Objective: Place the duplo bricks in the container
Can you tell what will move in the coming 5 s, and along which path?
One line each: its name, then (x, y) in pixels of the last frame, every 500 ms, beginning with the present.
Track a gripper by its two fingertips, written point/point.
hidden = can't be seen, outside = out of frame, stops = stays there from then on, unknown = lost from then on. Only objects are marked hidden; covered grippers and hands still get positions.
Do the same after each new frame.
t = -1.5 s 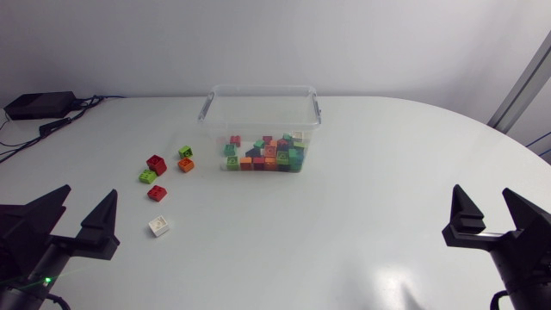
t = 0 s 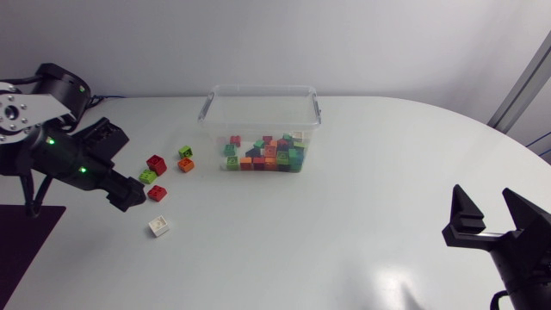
white duplo brick: (158, 226) (158, 226) (158, 226) (162, 213) (194, 122) (225, 80) hidden (255, 142) stops
robot's left gripper: (120, 188)/(147, 206) (148, 217)/(161, 238) (156, 222)/(165, 236) (162, 218)/(167, 227) (198, 104)/(207, 108) (228, 92)/(238, 95) (228, 89)/(243, 94) (139, 70)/(169, 78) (157, 125)/(179, 134) (173, 145)/(192, 154) (180, 148)/(193, 154)

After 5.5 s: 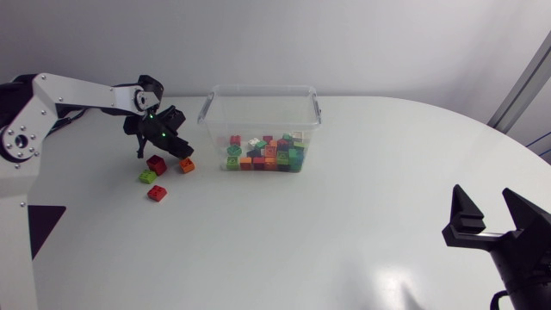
lime green duplo brick: hidden (146, 49) (222, 68) (251, 144) (250, 145) stops
tall red duplo brick: (156, 164) (156, 164) (156, 164) (156, 164) (156, 164) (156, 164) (154, 161) (151, 151) (178, 113) (219, 77) (229, 120)
robot's left gripper: (183, 155)/(188, 158) (147, 56)/(155, 59) (220, 75)/(227, 78) (207, 90)/(232, 101) (117, 83)/(146, 99) (137, 135)/(160, 148) (148, 161)/(166, 173) (155, 169)/(163, 174) (166, 97)/(176, 104) (213, 79)/(224, 84) (224, 104)/(242, 112)

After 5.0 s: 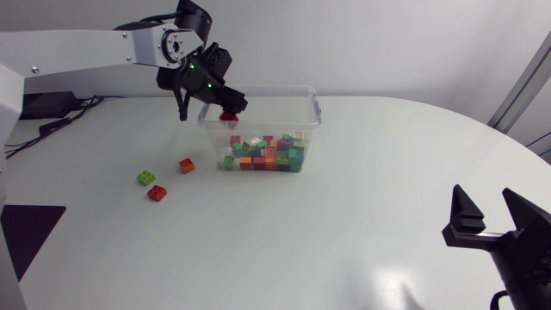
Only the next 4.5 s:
tall red duplo brick: (229, 120) (232, 158) stops
lime green duplo brick: (146, 178) (146, 178) (146, 178) (144, 178) (142, 178) (148, 155) (193, 107) (233, 99) hidden (226, 161)
robot's left gripper: (224, 104)/(242, 112) (111, 49)/(147, 65) (109, 148)/(131, 163) (137, 169)/(155, 183) (145, 176)/(153, 182) (138, 140)/(146, 146) (192, 100)/(202, 107) (229, 95)/(239, 100) (231, 83)/(255, 93) (130, 53)/(164, 70)

